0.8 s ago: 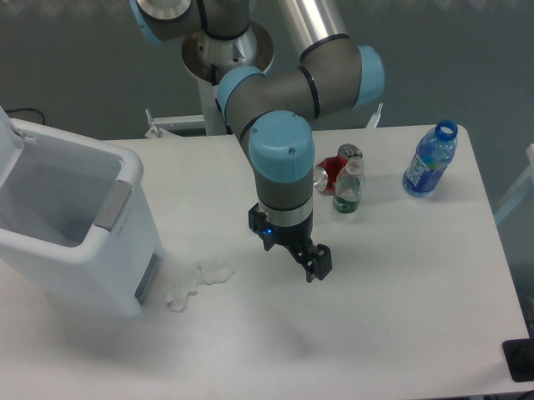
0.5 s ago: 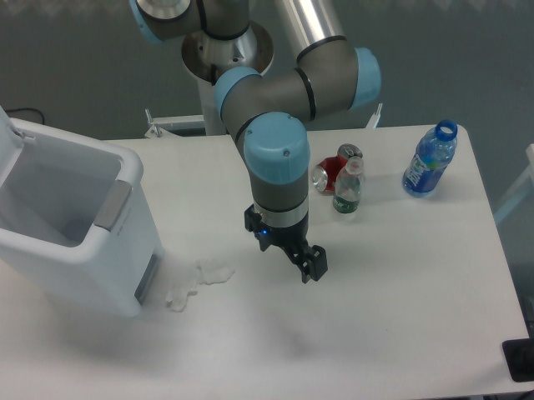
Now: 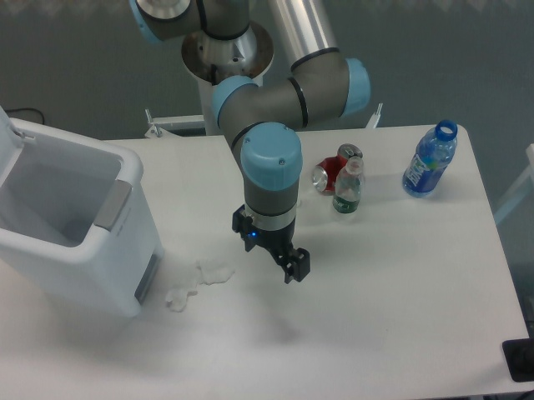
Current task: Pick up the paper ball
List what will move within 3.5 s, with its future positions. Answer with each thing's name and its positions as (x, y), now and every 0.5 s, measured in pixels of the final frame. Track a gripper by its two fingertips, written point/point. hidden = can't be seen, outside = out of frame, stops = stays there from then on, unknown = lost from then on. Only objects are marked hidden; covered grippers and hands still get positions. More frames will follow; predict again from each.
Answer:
gripper: (290, 276)/(254, 247) (255, 298)/(224, 267) (224, 295)/(196, 263) (216, 286)/(191, 254) (223, 286)/(203, 260) (220, 280)/(218, 276) (223, 286)/(223, 286) (210, 262)/(210, 262)

